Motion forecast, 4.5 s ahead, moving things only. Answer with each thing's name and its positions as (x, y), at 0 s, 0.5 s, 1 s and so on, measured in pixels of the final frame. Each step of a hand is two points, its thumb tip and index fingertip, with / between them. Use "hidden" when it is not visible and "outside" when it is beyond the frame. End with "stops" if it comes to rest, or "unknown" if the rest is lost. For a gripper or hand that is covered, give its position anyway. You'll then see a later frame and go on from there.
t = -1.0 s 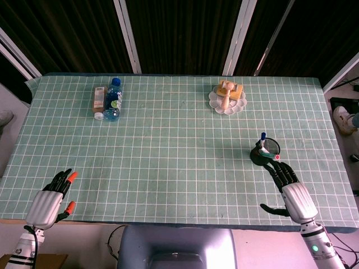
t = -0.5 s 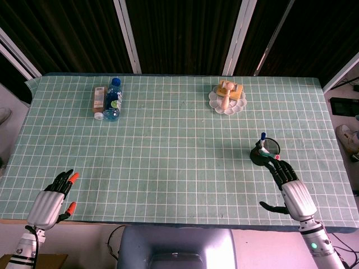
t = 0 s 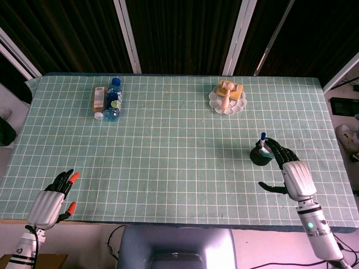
black-capped marker pen: (261, 149) (261, 149) (261, 149) (261, 149) (261, 149) (261, 149) (261, 149) (263, 146) (257, 139) (233, 141)
right robot hand: (259, 183)/(265, 141) (260, 160)/(263, 135) (257, 148)/(254, 141) (260, 147)/(257, 143) (260, 147)/(257, 144) (260, 148)/(257, 144) (260, 148)/(257, 145) (262, 146)/(259, 141) (253, 136)/(252, 128) (229, 138)/(227, 132)

